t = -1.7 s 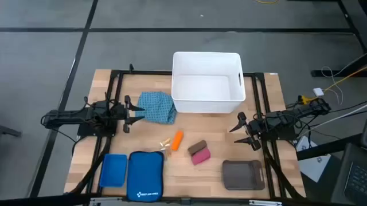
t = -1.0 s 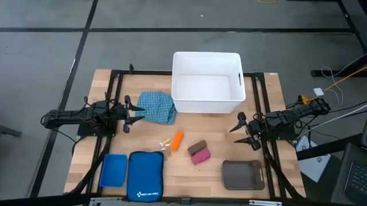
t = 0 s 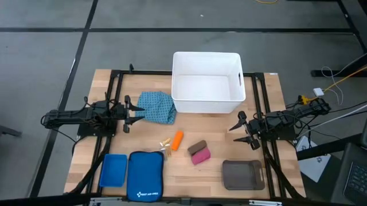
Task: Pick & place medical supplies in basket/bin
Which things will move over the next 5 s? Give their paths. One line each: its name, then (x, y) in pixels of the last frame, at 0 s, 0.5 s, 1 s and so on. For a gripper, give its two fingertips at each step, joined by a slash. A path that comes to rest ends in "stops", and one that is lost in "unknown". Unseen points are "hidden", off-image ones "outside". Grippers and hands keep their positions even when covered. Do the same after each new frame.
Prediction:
robot's left gripper: (145, 111)/(145, 118) (145, 111)/(145, 118) (145, 111)/(145, 118) (145, 111)/(145, 118) (145, 111)/(145, 118) (144, 108)/(145, 114) (143, 105)/(144, 112) (143, 105)/(144, 111) (141, 100)/(142, 106) (150, 111)/(150, 117) (165, 118)/(167, 127)
robot's right gripper: (233, 140)/(229, 130) (231, 136)/(229, 126) (231, 136)/(229, 126) (231, 136)/(229, 126) (231, 135)/(229, 125) (231, 136)/(229, 125) (233, 140)/(230, 130) (234, 138)/(231, 127) (234, 135)/(231, 124) (234, 133)/(232, 122) (234, 131)/(231, 121)

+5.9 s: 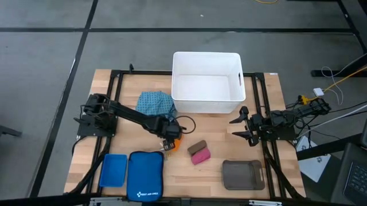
small gold tube: (165, 142) (165, 142) (164, 142) (163, 142) (159, 138) (154, 133) hidden hidden hidden hidden hidden
robot's left gripper: (168, 132)/(170, 141) (166, 132)/(169, 140) (163, 135)/(167, 143) (162, 137)/(165, 142) (164, 135)/(165, 138) (161, 131)/(162, 134) (150, 144)/(150, 148) (129, 153)/(128, 156) (121, 158)/(121, 162) (120, 155)/(121, 161) (128, 151)/(129, 160)
robot's right gripper: (232, 133)/(229, 123) (232, 133)/(229, 123) (232, 133)/(229, 123) (232, 133)/(229, 124) (232, 133)/(229, 124) (232, 134)/(229, 124) (230, 130)/(229, 120) (230, 126)/(229, 116) stops

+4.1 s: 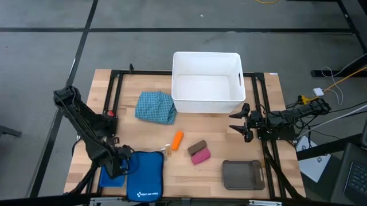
robot's left gripper: (120, 158)/(120, 162) (120, 154)/(121, 162) (132, 148)/(133, 157) (155, 130)/(151, 137) (167, 136)/(161, 141) (173, 145)/(166, 147) (171, 146)/(164, 149) (171, 148)/(166, 150) (170, 147)/(165, 149) (168, 144)/(165, 146) (156, 132)/(154, 134)

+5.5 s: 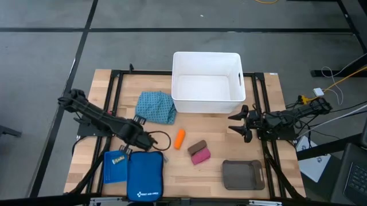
robot's left gripper: (137, 135)/(136, 138) (128, 149)/(127, 152) (116, 164)/(117, 168) (113, 173)/(114, 177) (111, 165)/(114, 173) (122, 151)/(124, 160) (146, 136)/(146, 144) (167, 139)/(165, 147) (173, 151)/(168, 157) (171, 156)/(165, 162) (169, 155)/(164, 161)
robot's right gripper: (228, 127)/(228, 118) (227, 128)/(227, 119) (228, 129)/(227, 121) (228, 131)/(227, 122) (228, 131)/(227, 122) (228, 131)/(227, 122) (227, 131)/(227, 123) stops

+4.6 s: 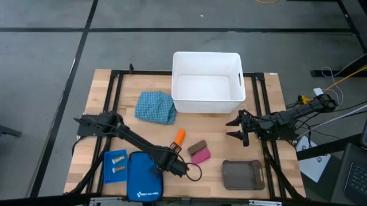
small gray tube with pale cap: hidden hidden hidden (167, 164) hidden hidden hidden hidden hidden hidden (116, 164)
robot's left gripper: (169, 157)/(164, 163) (169, 155)/(164, 161) (167, 153)/(165, 157) (175, 147)/(173, 149) (161, 152)/(160, 156) (139, 166)/(139, 170) (122, 168)/(122, 171) (118, 162)/(119, 165) (123, 155)/(126, 163) (148, 142)/(152, 150) (167, 144)/(168, 150)
robot's right gripper: (226, 133)/(226, 125) (226, 133)/(226, 125) (226, 133)/(226, 125) (226, 133)/(226, 125) (226, 133)/(226, 125) (226, 134)/(226, 125) (226, 132)/(226, 124) (226, 132)/(226, 124) (226, 132)/(226, 124) (226, 127)/(225, 119) (210, 138)/(210, 127)

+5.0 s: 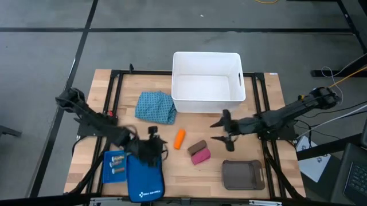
pink bandage roll: (201, 156) (201, 156) (201, 156) (200, 156) (200, 157) hidden (239, 163) (239, 167) (243, 173) (244, 174) hidden
robot's left gripper: (167, 144)/(168, 150) (176, 135)/(176, 141) (175, 134)/(175, 141) (175, 134)/(175, 140) (175, 134)/(175, 140) (175, 135)/(175, 140) (176, 132)/(175, 138) stops
robot's right gripper: (210, 138)/(210, 127) (205, 155)/(203, 145) (205, 159)/(204, 149) (206, 158)/(205, 154) (206, 155)/(205, 152) (225, 154)/(227, 151) (243, 172)/(246, 171) (245, 176)/(248, 175) (251, 181)/(254, 180) (252, 180)/(255, 179) (248, 180)/(258, 177)

